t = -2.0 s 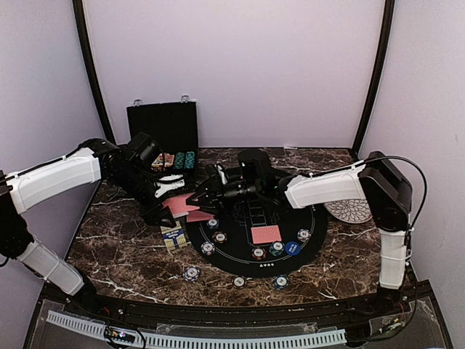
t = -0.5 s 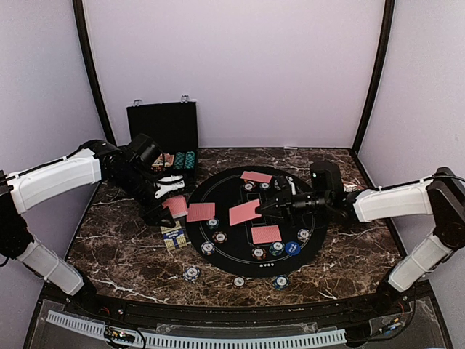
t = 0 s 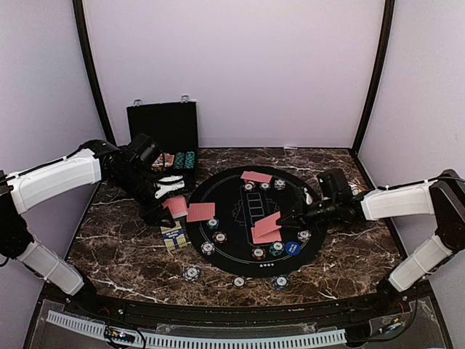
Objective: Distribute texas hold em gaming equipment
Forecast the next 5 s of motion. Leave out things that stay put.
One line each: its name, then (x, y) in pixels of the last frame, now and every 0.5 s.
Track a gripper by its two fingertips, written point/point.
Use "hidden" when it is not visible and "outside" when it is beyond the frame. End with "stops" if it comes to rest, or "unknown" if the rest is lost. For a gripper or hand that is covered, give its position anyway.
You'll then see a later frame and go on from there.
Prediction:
right gripper: (276, 221)/(277, 224) (280, 226)/(280, 229) (281, 218)/(283, 227) (276, 205)/(285, 221) (248, 195)/(262, 213) (213, 203)/(225, 218) (195, 202)/(208, 219) (178, 202)/(190, 219) (175, 203)/(186, 219) (182, 200)/(191, 213) (187, 199)/(192, 208)

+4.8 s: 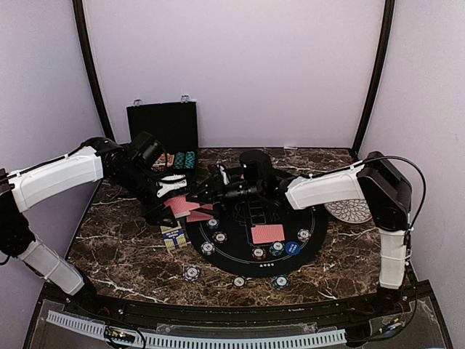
red-suit number card: (182, 204) (182, 204) (185, 202) (215, 189) (246, 181) (258, 193) (269, 203) (261, 206) (249, 201) stops
right gripper: (186, 198)/(193, 209) (188, 200)/(191, 206) (192, 200)/(194, 203) (221, 186)/(222, 189) (249, 177)/(250, 180) (257, 190)/(256, 192) (264, 201)/(262, 203) (256, 205)/(253, 208) (250, 200)/(233, 202) (247, 198)/(228, 196) (245, 185)/(259, 191)

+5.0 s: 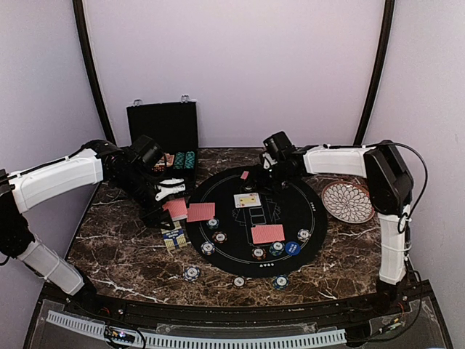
right gripper: (245, 184)/(259, 190) (249, 206)/(260, 210) (252, 223)/(260, 227) (250, 217)/(257, 221) (248, 205)/(255, 209) (253, 202)/(258, 205) (247, 199)/(251, 202) (238, 190)/(246, 199) (209, 196)/(220, 209) (189, 206)/(202, 220) (194, 206)/(207, 219)

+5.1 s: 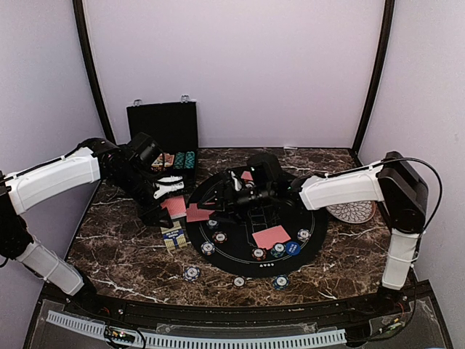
picture playing card: (174, 206) (174, 204) (174, 204) (174, 204) (178, 204) (180, 203) (182, 201) (205, 194) (256, 181) hidden (267, 203)
right gripper: (198, 204)/(211, 217) (180, 203)/(191, 217) (172, 201)/(185, 217) (169, 201)/(182, 217) (178, 200)/(188, 214) (186, 199)/(191, 209) (192, 199)/(194, 204) (215, 191)/(216, 194) (261, 176)/(263, 179) (265, 184)/(263, 186) (262, 198)/(260, 201)

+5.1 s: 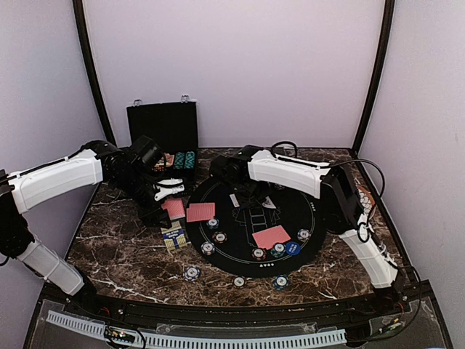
picture playing card: (267, 203) (259, 209) (253, 209) stops
right gripper: (262, 201)/(259, 203) (254, 209)/(251, 211) (254, 209)/(234, 211) (241, 200)/(233, 201) (202, 194)/(217, 207) (185, 195)/(197, 210) (172, 199)/(183, 214) (179, 199)/(187, 211) (186, 199)/(190, 204) stops

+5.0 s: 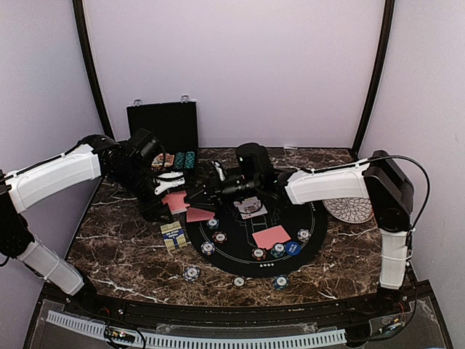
black-suit number card: (177, 201) (178, 201) (198, 193) (229, 189) (257, 195) (261, 204) (254, 214) (249, 220) stops
right gripper: (185, 200)/(188, 204) (186, 202)/(188, 205) (208, 193)/(210, 196) (238, 187)/(238, 189) (260, 189)/(259, 191) (260, 199)/(258, 201) (251, 212)/(247, 215) (244, 221)/(234, 226) (243, 205)/(241, 212) (228, 187)/(245, 196) (200, 188)/(212, 203)

